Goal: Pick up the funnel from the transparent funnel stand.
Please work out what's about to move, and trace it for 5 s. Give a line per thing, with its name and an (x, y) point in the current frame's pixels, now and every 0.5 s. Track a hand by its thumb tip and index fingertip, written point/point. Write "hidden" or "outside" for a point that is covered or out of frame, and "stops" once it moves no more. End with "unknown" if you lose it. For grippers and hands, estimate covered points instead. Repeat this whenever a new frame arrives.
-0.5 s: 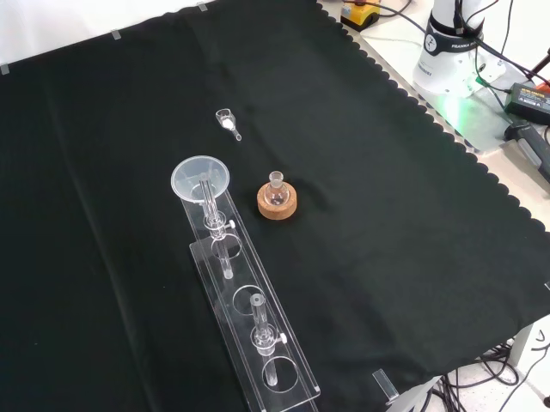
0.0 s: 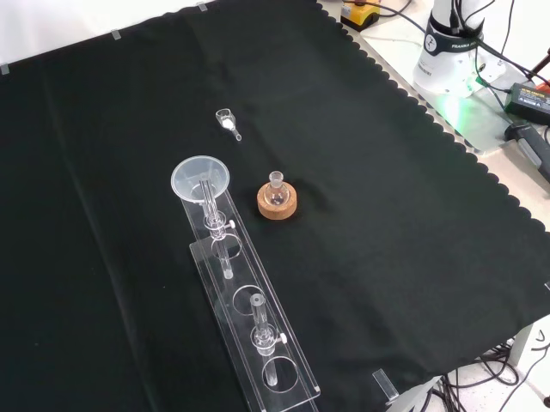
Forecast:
five-fingered robot hand: outside outside outside (244, 21)/(137, 0) (241, 60)/(136, 35) (244, 106)/(143, 88) (252, 145)/(155, 136) (255, 174)/(161, 171) (257, 188)/(165, 188) (258, 198)/(167, 200) (250, 206)/(159, 207)

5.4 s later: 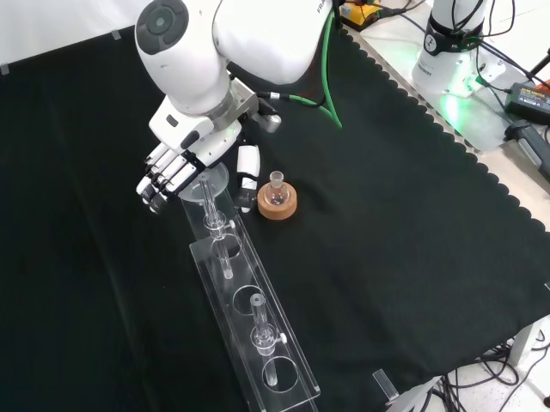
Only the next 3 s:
translucent plastic funnel: (200, 181) (199, 181) (197, 181) (193, 183) (199, 180) (195, 167) (187, 153)
five-fingered robot hand: (245, 211)/(156, 212) (242, 205)/(156, 204) (236, 208)/(154, 207) (229, 214)/(156, 209) (227, 214)/(164, 200) (220, 200)/(160, 181) (212, 183)/(151, 161)

